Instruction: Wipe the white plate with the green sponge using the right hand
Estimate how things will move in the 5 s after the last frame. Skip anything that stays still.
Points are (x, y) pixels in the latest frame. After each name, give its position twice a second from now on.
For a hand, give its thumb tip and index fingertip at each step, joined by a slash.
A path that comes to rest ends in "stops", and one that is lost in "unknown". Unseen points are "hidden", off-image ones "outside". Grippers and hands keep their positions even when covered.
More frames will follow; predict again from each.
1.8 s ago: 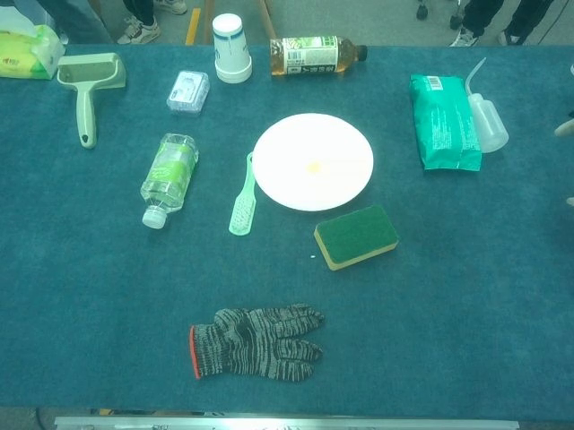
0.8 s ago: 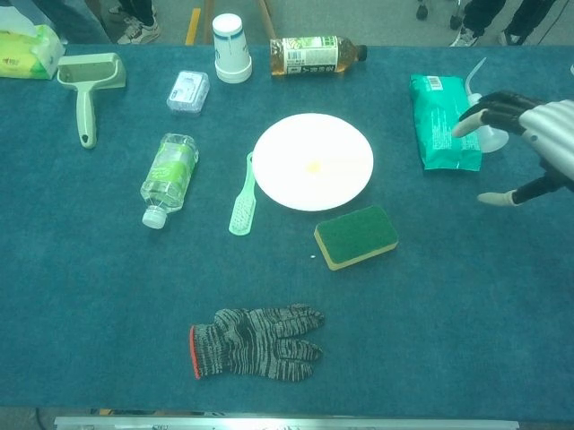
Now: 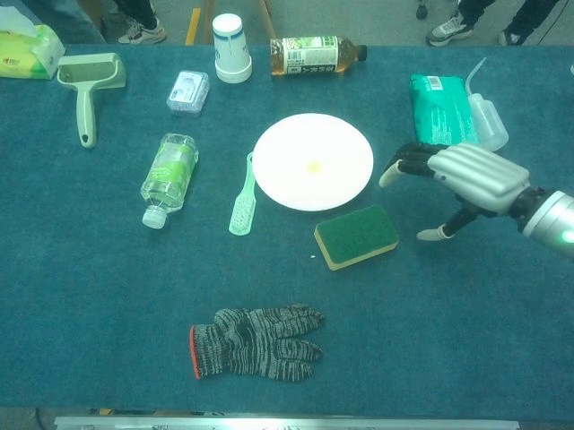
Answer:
green and yellow sponge: (356, 237) (356, 237) (356, 237) (356, 237) (356, 238) (359, 239) (364, 239) (361, 229) (360, 179) (354, 148) (339, 147)
five-fingered robot hand: (418, 236)/(381, 184) (409, 247)/(367, 195) (398, 252)/(357, 199) (388, 259)/(347, 206) (388, 262)/(346, 210) (386, 262)/(346, 209) (386, 261)/(347, 205) (383, 253)/(345, 194) (381, 203)/(345, 141) (374, 172)/(340, 113) (358, 169)/(326, 116)

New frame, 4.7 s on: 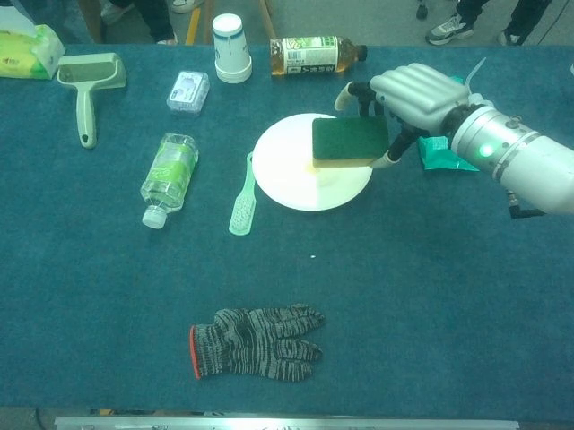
green and yellow sponge: (351, 142) (335, 149) (335, 151) (333, 153) (344, 150) (342, 143) (337, 156) (361, 142) (335, 159) (378, 145) (345, 154)
five-fingered robot hand: (370, 166)/(337, 108) (355, 170)/(322, 119) (356, 168)/(325, 120) (357, 168)/(325, 125) (368, 165)/(338, 123) (364, 159)/(334, 116) (363, 170)/(329, 128) (383, 159)/(353, 113) (361, 174)/(327, 132) (400, 161)/(370, 116) (370, 169)/(336, 125)

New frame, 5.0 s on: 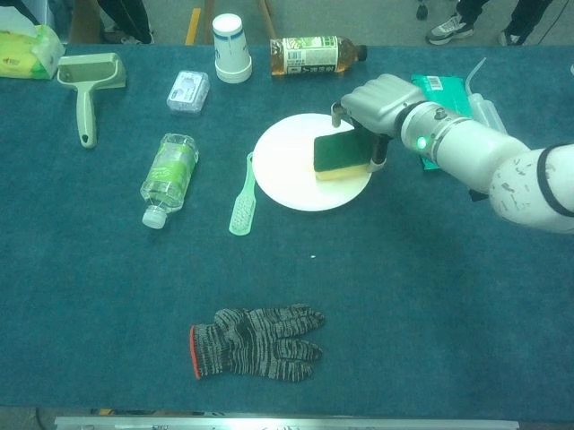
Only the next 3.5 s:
green and yellow sponge: (345, 154) (373, 156) (402, 174) (414, 202) (414, 209) stops
five-fingered robot hand: (370, 169)/(336, 125) (397, 174)/(362, 127) (426, 193)/(387, 143) (444, 226)/(391, 163) (447, 228)/(388, 151) (474, 192)/(431, 93) outside outside

